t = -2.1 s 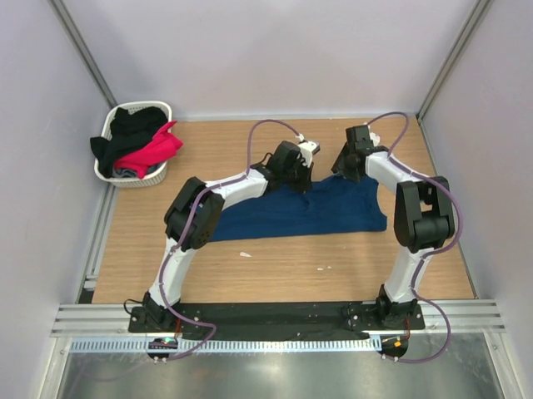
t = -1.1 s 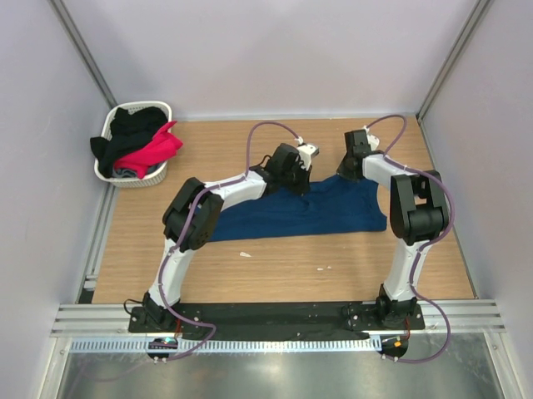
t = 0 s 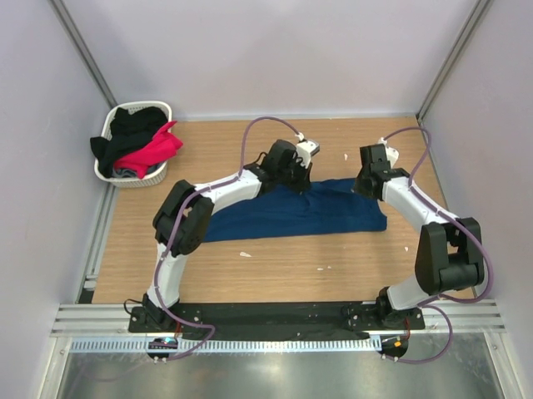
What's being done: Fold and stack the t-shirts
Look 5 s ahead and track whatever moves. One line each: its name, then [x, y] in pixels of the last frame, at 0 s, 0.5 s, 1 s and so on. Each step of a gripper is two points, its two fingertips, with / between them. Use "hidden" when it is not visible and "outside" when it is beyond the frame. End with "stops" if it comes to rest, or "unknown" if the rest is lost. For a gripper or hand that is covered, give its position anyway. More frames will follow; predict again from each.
robot's left gripper: [312, 186]/[312, 186] [308, 202]/[309, 202] [298, 185]/[313, 195] [284, 199]/[300, 202] [276, 202]/[293, 205] [275, 203]/[291, 207] [271, 207]/[288, 210] [268, 208]/[285, 211] [283, 194]/[293, 194] [330, 205]/[330, 205] [313, 211]/[313, 211]
robot's right gripper: [359, 191]/[359, 191] [359, 211]/[359, 211] [350, 196]/[358, 199] [328, 194]/[339, 199] [325, 204]/[331, 205] [326, 198]/[326, 198] [316, 207]/[319, 207] [307, 222]/[314, 221] [319, 182]/[325, 183] [343, 198]/[343, 198] [346, 203]/[346, 203]

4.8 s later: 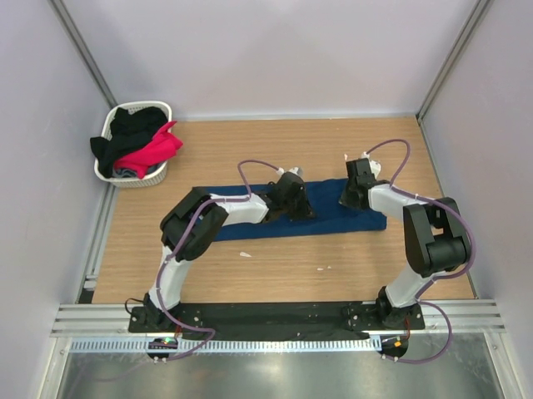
dark blue t-shirt: [288, 209] [288, 209] [287, 209] [287, 210] [283, 215] [282, 219] [284, 221] [285, 218] [280, 212] stops
robot's left gripper: [316, 214]/[316, 214] [308, 209]/[308, 209] [260, 174]/[283, 182] [232, 209]/[253, 214] [241, 228]/[263, 228] [270, 263]/[293, 262] [287, 268]/[310, 268] [288, 262]/[311, 258] [285, 250]/[307, 245] [266, 243]/[290, 237] [232, 265]/[252, 259]
robot's right gripper: [346, 203]/[346, 203] [347, 202]/[347, 202] [338, 167]/[362, 180] [334, 196]/[357, 211] [326, 171]/[349, 181] [295, 148]/[318, 154] [271, 146]/[293, 149] [265, 144]/[287, 147] [264, 140]/[286, 143] [269, 109]/[294, 113] [301, 210]/[324, 215]

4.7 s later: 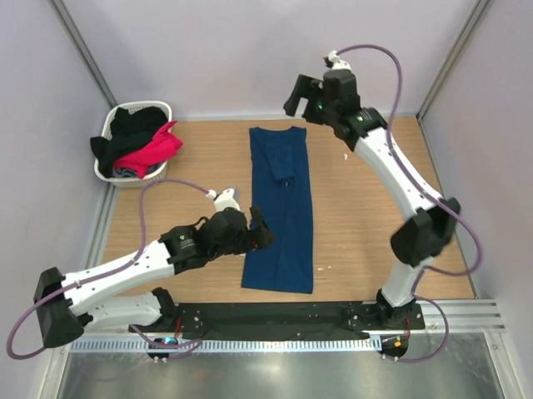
dark blue t-shirt: [280, 211] [280, 211] [280, 211] [280, 211] [283, 213] [283, 213] [283, 213] [282, 211] [281, 202] [279, 185] [280, 182]
robot's left gripper: [248, 242]/[273, 235] [232, 276]/[251, 270] [234, 279]/[252, 273] [241, 277]/[256, 271] [253, 287]/[261, 283] [253, 290]/[260, 287] [251, 291]/[257, 288] [257, 290]/[257, 290] [245, 256]/[245, 256] [243, 211]/[243, 211] [248, 198]/[248, 198]
robot's right gripper: [285, 108]/[312, 114] [311, 244]/[331, 250] [308, 270]/[322, 276] [306, 281]/[310, 283] [316, 284]/[319, 285] [314, 281]/[324, 284] [315, 290]/[322, 293] [317, 291]/[317, 291] [312, 249]/[312, 249] [314, 203]/[314, 203] [313, 194]/[313, 194]

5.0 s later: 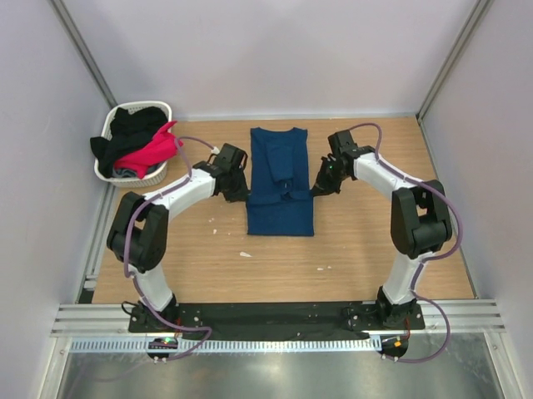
robot's left gripper: [248, 198]/[248, 198] [252, 187]/[252, 187] [252, 189]/[252, 189] [252, 182]/[252, 182] [238, 178]/[260, 172] [237, 205]/[259, 193] [219, 209]/[242, 197] [213, 212]/[237, 201] [211, 212]/[235, 201] [210, 212]/[235, 201] [217, 211]/[241, 200]
robot's right gripper: [313, 194]/[313, 194] [311, 188]/[311, 188] [310, 189]/[310, 189] [309, 180]/[309, 180] [300, 168]/[319, 176] [281, 187]/[302, 197] [281, 185]/[290, 183] [284, 196]/[284, 196] [285, 194]/[285, 194] [278, 190]/[293, 178] [277, 171]/[296, 163]

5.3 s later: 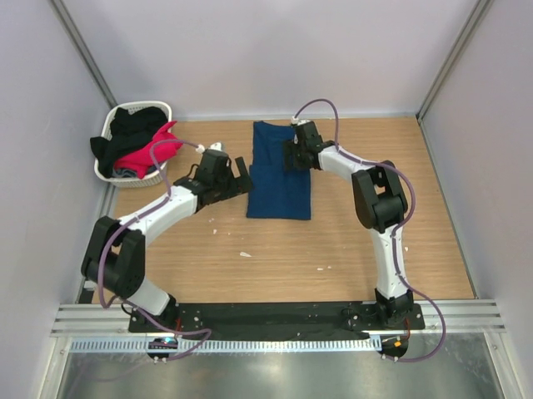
dark blue t-shirt: [280, 172] [279, 172] [279, 172] [279, 172] [279, 172] [279, 172] [280, 176] [279, 205] [276, 220] [274, 216] [274, 214]
robot's left gripper: [230, 194]/[253, 185] [249, 181]/[273, 175] [253, 199]/[264, 196] [242, 215]/[256, 211] [242, 217]/[253, 214] [246, 216]/[252, 215] [251, 215]/[251, 215] [247, 253]/[247, 253] [241, 259]/[241, 259] [238, 234]/[238, 234] [236, 211]/[236, 211]
robot's right gripper: [285, 167]/[304, 164] [288, 141]/[313, 145] [304, 203]/[315, 207] [302, 209]/[315, 214] [303, 213]/[313, 217] [304, 215]/[311, 218] [308, 220]/[308, 220] [317, 253]/[317, 253] [323, 257]/[323, 257] [320, 220]/[320, 220] [317, 198]/[317, 198]

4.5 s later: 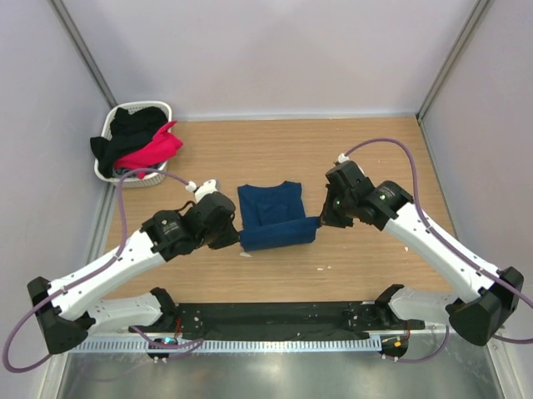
dark blue t-shirt: [274, 216] [274, 214] [274, 212] [274, 209] [273, 203] [274, 199] stops
robot's left gripper: [238, 236]/[238, 236] [236, 212]/[236, 212] [237, 200]/[237, 200] [236, 195]/[236, 195] [236, 190]/[236, 190] [223, 163]/[244, 152] [285, 172]/[302, 169] [298, 159]/[309, 156] [291, 164]/[304, 162] [240, 137]/[260, 133] [212, 179]/[234, 174]
robot's right gripper: [320, 221]/[320, 221] [317, 199]/[317, 199] [313, 188]/[313, 188] [304, 178]/[304, 178] [300, 174]/[300, 174] [295, 150]/[311, 155] [315, 166]/[341, 173] [338, 173]/[364, 182] [328, 179]/[354, 188] [283, 167]/[305, 169] [272, 170]/[285, 172]

